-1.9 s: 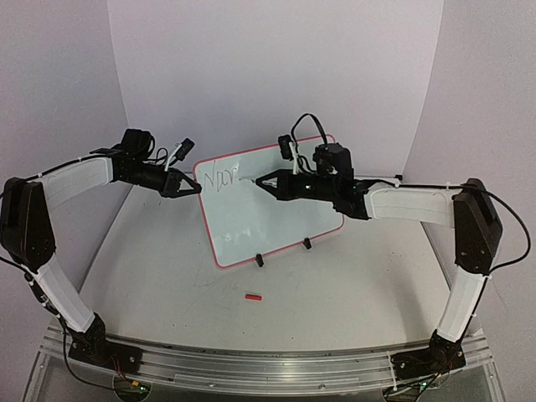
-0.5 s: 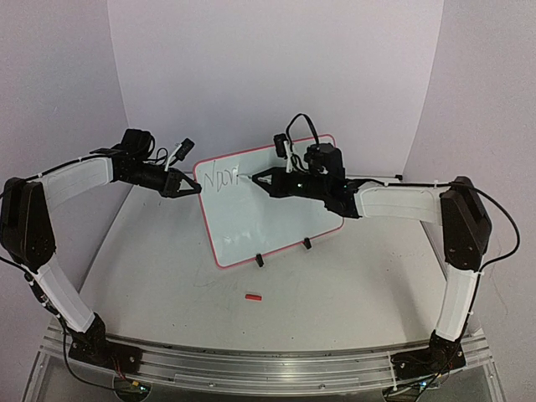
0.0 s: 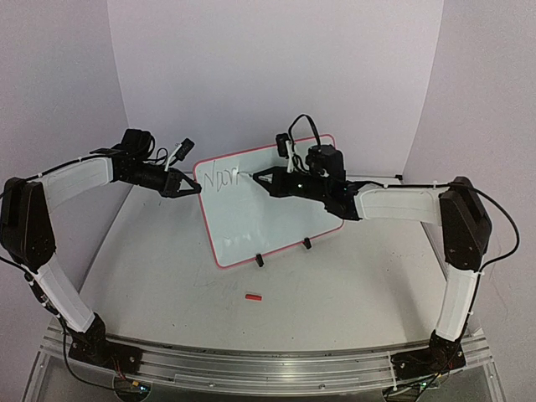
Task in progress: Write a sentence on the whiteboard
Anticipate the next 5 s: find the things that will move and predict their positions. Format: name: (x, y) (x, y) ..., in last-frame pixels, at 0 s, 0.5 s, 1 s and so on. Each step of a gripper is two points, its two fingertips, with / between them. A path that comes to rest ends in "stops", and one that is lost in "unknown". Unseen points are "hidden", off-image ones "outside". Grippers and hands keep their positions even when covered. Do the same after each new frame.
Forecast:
white marker: (255, 177) (257, 186) (257, 183) (259, 178) (263, 175) (270, 174) (278, 172) (282, 170) (279, 169) (277, 170) (279, 175)
right gripper: (253, 174)/(252, 178) (255, 183)/(255, 187) (256, 181)/(255, 184) (257, 175)/(256, 179) (261, 173)/(260, 177) (268, 171)/(268, 175) (276, 170)/(275, 173) (281, 168)/(280, 171) (277, 167)/(276, 170) (275, 168)/(274, 171) (278, 172)/(277, 176)

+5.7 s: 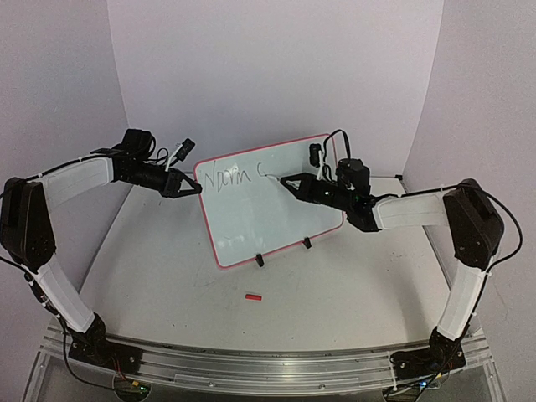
white marker: (282, 181) (282, 184) (282, 186) (283, 183) (284, 174) (287, 174) (287, 177) (286, 177) (286, 171) stops
right gripper: (281, 178)/(280, 182) (281, 181)/(280, 184) (281, 184)/(280, 187) (281, 180)/(280, 184) (282, 172)/(281, 176) (285, 172)/(285, 176) (284, 175)/(284, 179) (284, 175)/(284, 179) (284, 168)/(283, 172) stops

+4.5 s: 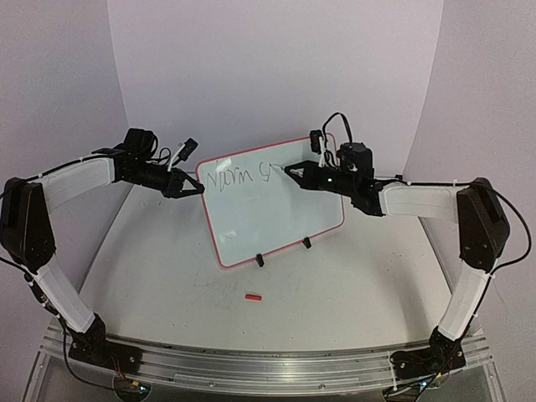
white marker: (286, 170) (287, 172) (289, 172) (291, 170) (293, 174) (298, 175) (295, 171) (294, 171) (295, 175) (295, 168) (293, 164)
right gripper: (285, 168)/(284, 171) (286, 169)/(285, 173) (287, 168)/(286, 173) (289, 167)/(288, 171) (291, 171)/(290, 175) (296, 173)/(295, 176) (294, 169)/(293, 172) (292, 169)/(291, 172) (293, 172)/(292, 175) (293, 165)/(293, 169) (292, 161)/(291, 165)

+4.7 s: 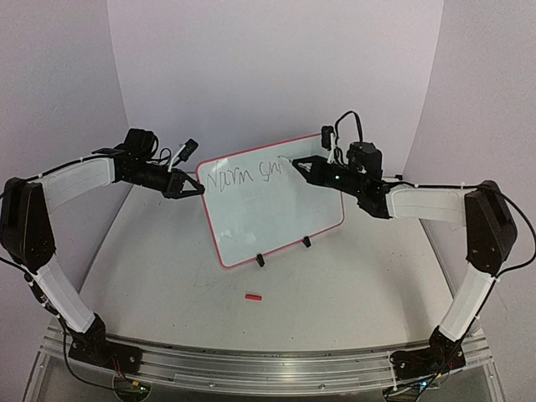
white marker: (295, 162) (292, 165) (291, 166) (298, 165) (301, 167) (302, 170) (303, 166) (300, 160) (300, 172) (304, 173) (304, 171)
right gripper: (293, 160)/(292, 164) (291, 162)/(290, 166) (290, 163)/(289, 167) (296, 162)/(295, 166) (299, 164)/(298, 168) (300, 167)/(299, 171) (301, 163)/(301, 167) (298, 158)/(298, 161) (297, 169)/(297, 173) (301, 170)/(301, 174) (302, 167)/(302, 172)

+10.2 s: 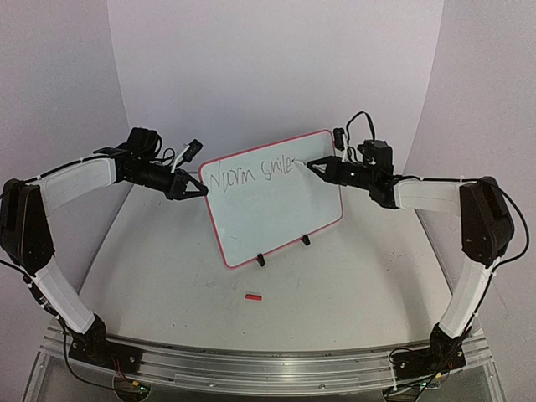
white marker: (309, 165) (310, 170) (311, 176) (314, 173) (319, 160) (326, 153) (323, 153) (322, 157) (322, 171) (323, 166) (323, 165)
right gripper: (307, 162)/(307, 166) (308, 168)/(308, 171) (309, 173)/(309, 176) (311, 171)/(311, 174) (316, 158)/(316, 161) (324, 151)/(324, 155) (321, 151)/(321, 154) (319, 154)/(319, 158) (321, 168)/(320, 172) (321, 164)/(320, 167) (322, 162)/(321, 166)

